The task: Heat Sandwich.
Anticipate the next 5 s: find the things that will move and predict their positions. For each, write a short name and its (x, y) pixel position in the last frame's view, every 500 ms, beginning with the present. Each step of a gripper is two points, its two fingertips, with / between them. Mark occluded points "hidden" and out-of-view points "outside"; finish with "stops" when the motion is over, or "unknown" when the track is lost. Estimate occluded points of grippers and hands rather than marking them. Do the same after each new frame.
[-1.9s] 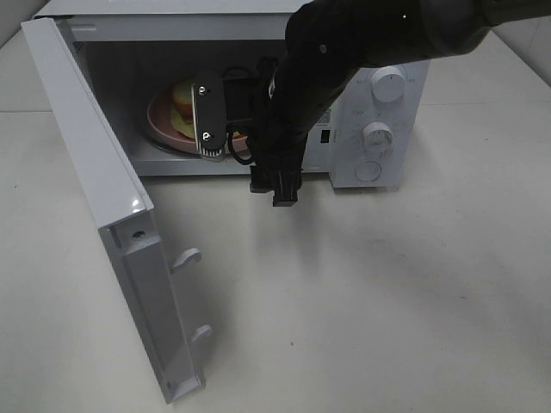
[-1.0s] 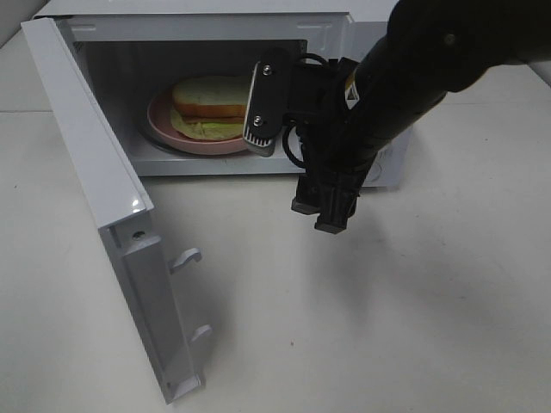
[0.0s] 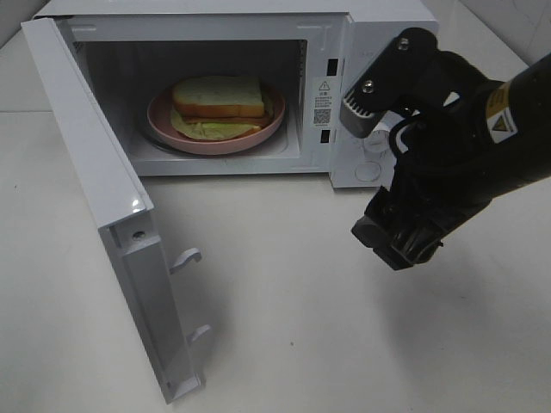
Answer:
right gripper: (362, 225)/(386, 151) (428, 239)/(482, 176) outside outside outside outside outside outside outside outside outside

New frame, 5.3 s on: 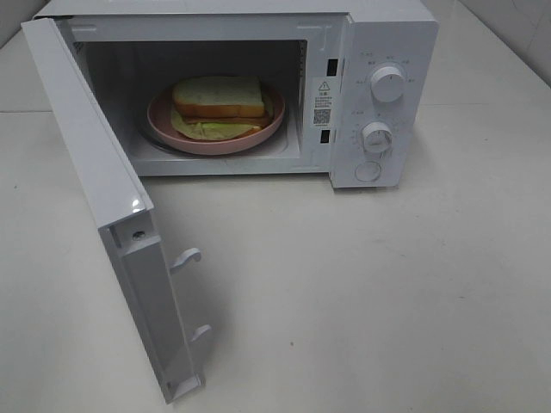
white microwave door: (108, 201) (108, 201) (108, 201) (108, 201) (108, 201) (108, 201) (108, 201) (113, 198) (156, 164) (192, 132) (196, 117)
left gripper: outside outside outside outside outside outside (50, 160)/(0, 151) (79, 170)/(8, 163) (143, 145)/(68, 138) (206, 121)/(129, 114) (259, 103)/(185, 99)

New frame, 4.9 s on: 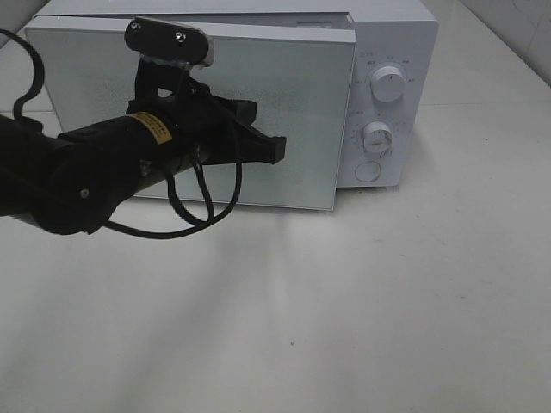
white microwave door: (195, 118) (196, 115) (197, 111) stops
left gripper: (253, 108)/(178, 103) (282, 87)/(212, 85) (308, 85)/(239, 82) (315, 82)/(248, 77) (314, 83)/(247, 79) (315, 81)/(247, 77) (319, 74)/(250, 69) (329, 132)/(257, 122) (297, 158)/(226, 141) (265, 183)/(196, 159) (146, 129)/(76, 110)

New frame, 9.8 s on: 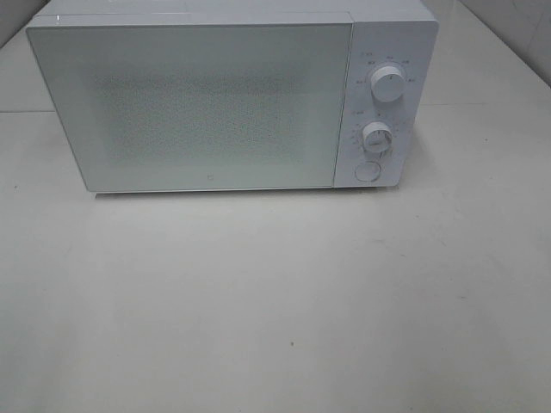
right gripper: outside outside outside outside (518, 105)/(549, 115) (469, 137)/(532, 146) (420, 172)/(495, 177) (399, 182)/(474, 185) (391, 185)/(465, 186) (373, 185)/(444, 184) (357, 153)/(422, 152)

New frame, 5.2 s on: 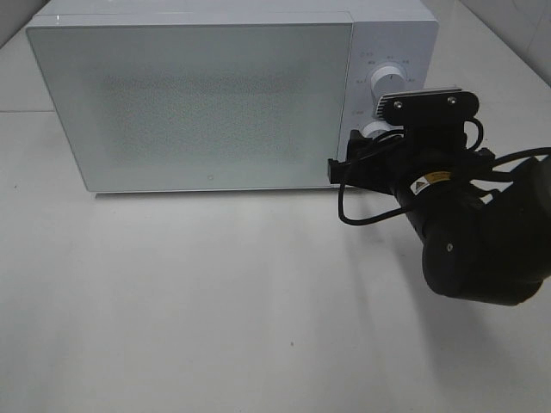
right gripper: (355, 135)/(417, 134) (348, 135)/(408, 134) (350, 137)/(400, 136) (362, 134)/(392, 135) (362, 134)/(392, 135) (362, 131)/(391, 139) (368, 126)/(386, 148) (376, 123)/(377, 151) (378, 123)/(375, 151) (376, 119)/(373, 159) (374, 114)/(369, 168)

